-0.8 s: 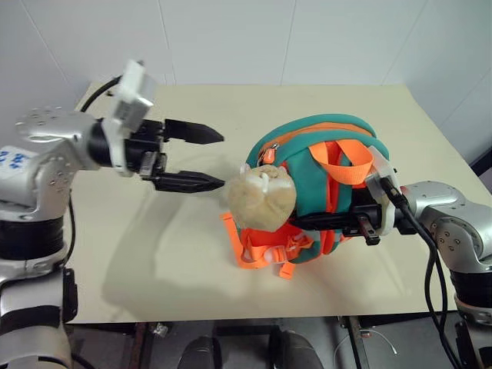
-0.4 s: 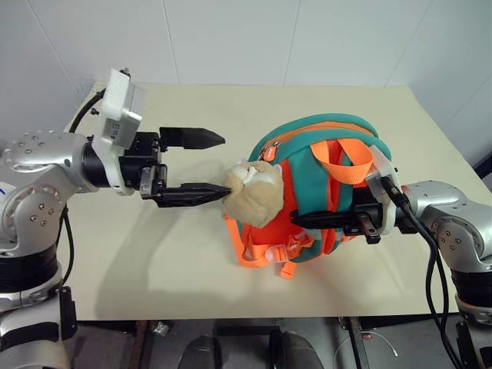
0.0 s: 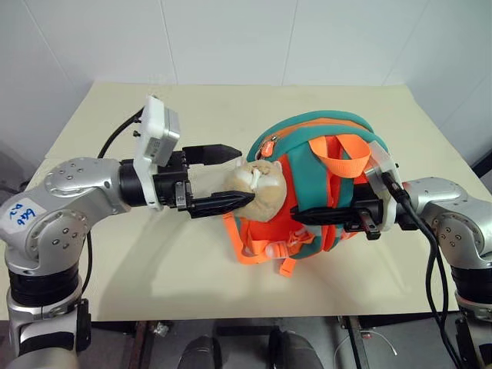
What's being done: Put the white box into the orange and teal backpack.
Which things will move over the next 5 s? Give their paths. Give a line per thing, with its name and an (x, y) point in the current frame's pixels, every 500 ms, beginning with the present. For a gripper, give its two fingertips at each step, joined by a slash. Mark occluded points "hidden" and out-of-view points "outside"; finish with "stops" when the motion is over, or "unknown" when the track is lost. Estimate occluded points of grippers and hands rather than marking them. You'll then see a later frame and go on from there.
orange and teal backpack: (308, 184) (309, 184) (308, 184) (306, 185) (302, 185) (299, 187) (293, 185) (295, 184) (300, 183) (308, 189) (316, 196)
tan plush keychain: (255, 190) (263, 190) (260, 184) (231, 175) (198, 184) (194, 209) (191, 225) (204, 230) (206, 224) (216, 236) (225, 248)
left gripper: (241, 154)/(255, 197) (254, 170)/(269, 215) (260, 179)/(272, 205) (232, 171)/(242, 190) (199, 178)/(206, 200) (195, 203)/(194, 224) (195, 218)/(188, 238) (205, 223)/(199, 241) (211, 218)/(204, 239) (188, 201)/(186, 226) (165, 183)/(167, 212)
right gripper: (293, 210)/(291, 216) (294, 210)/(291, 216) (293, 210)/(290, 216) (291, 211)/(290, 218) (291, 211)/(290, 218) (291, 213)/(290, 220) (290, 211)/(288, 218) (289, 211)/(288, 218) (288, 207)/(288, 213) (331, 196)/(329, 213) (373, 185)/(371, 213)

